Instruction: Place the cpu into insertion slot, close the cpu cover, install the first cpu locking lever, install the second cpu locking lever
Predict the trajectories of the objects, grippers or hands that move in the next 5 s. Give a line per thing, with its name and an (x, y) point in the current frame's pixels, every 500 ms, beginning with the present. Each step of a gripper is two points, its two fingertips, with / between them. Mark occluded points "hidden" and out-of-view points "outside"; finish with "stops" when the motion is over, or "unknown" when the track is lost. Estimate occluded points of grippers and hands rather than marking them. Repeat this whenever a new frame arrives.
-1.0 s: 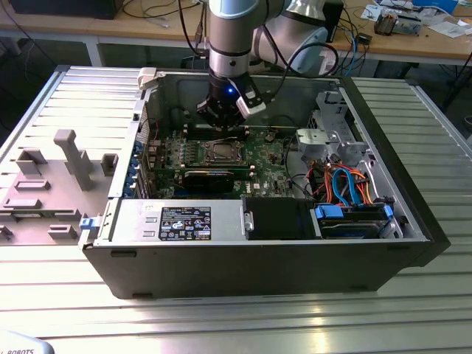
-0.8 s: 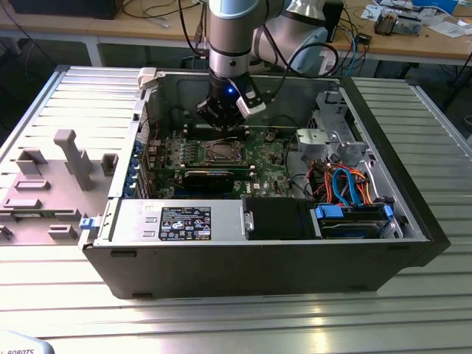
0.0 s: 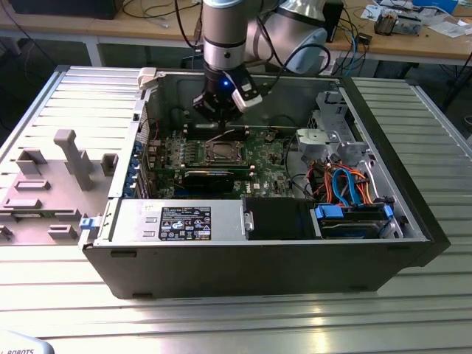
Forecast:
gripper: (220, 133)/(220, 133) (213, 133)/(213, 133) (212, 133)/(211, 133) (212, 135)/(211, 135) (212, 137)/(212, 137) (214, 139)/(214, 139) (217, 140)/(217, 140) (219, 141)/(219, 141) (221, 141)/(221, 141) (225, 142)/(224, 142) (228, 142)/(228, 142)

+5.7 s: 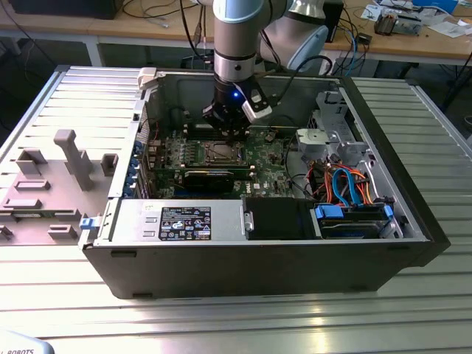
gripper: (230, 143)/(230, 143) (231, 141)/(230, 141) (231, 138)/(230, 138) (228, 138)/(228, 138) (223, 137)/(222, 137) (223, 137)/(222, 137) (224, 139)/(224, 139) (225, 140)/(225, 140) stops

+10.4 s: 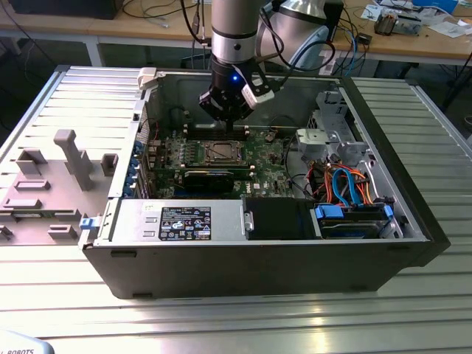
gripper: (229, 133)/(229, 133) (229, 133)/(229, 133) (229, 133)/(229, 133) (229, 134)/(229, 134) (229, 136)/(229, 136) (229, 139)/(229, 139) (230, 144)/(229, 144) (230, 151)/(229, 151) (229, 154)/(229, 154) stops

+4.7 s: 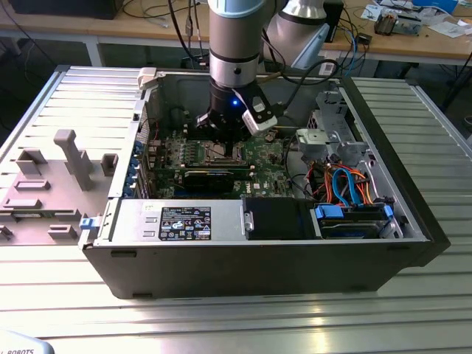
gripper: (229, 154)/(229, 154) (229, 155)/(229, 155) (229, 155)/(229, 155) (229, 156)/(229, 156) (229, 156)/(228, 156) (228, 157)/(228, 157) (223, 157)/(223, 157) (220, 157)/(219, 157) (216, 158)/(215, 158) (210, 160)/(210, 160) (209, 161)/(209, 161)

